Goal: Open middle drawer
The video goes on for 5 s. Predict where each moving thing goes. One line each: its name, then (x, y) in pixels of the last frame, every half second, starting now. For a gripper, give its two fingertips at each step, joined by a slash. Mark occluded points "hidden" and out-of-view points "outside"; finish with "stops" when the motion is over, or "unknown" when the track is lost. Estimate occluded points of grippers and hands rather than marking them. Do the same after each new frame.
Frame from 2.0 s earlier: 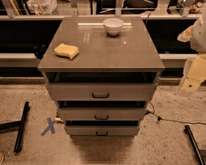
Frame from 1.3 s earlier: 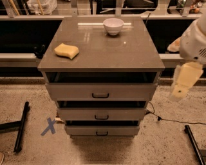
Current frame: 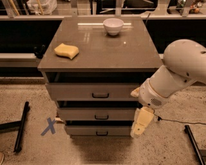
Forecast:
robot gripper: (131, 94)/(134, 137) (133, 100)/(136, 139) (135, 105)/(137, 141) (135, 109)/(138, 143) (134, 109)/(137, 142) (129, 108)/(133, 140) (125, 107)/(130, 138) (122, 105)/(126, 136) (120, 104)/(123, 133) (118, 107)/(119, 130) (118, 112)/(118, 122)

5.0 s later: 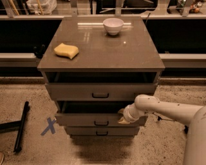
gray drawer with black handle: (101, 114) (101, 117) (101, 117) (101, 117) (101, 117) (101, 117) (101, 117) (101, 118) (101, 121) (101, 124) (101, 127)
robot gripper: (118, 112)/(118, 122) (117, 117)/(117, 125) (117, 117)/(117, 125) (118, 114)/(118, 127) (119, 106)/(121, 137) (120, 108)/(122, 136) (123, 114)/(125, 135) (124, 118)/(124, 132) (124, 123)/(125, 136) (125, 128)/(126, 139) (125, 134)/(126, 144)

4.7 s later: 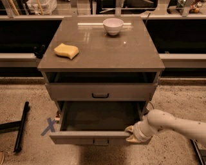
gray drawer with black handle: (101, 124) (101, 128) (100, 131) stops
robot gripper: (125, 130)/(126, 140) (124, 136)/(126, 146) (124, 141)/(125, 152) (124, 141)/(125, 152) (123, 141)/(125, 152) (126, 136)/(130, 160) (134, 120)/(142, 157) (146, 109)/(150, 145) (155, 100)/(156, 136) (164, 89)/(162, 125) (170, 72)/(166, 109)

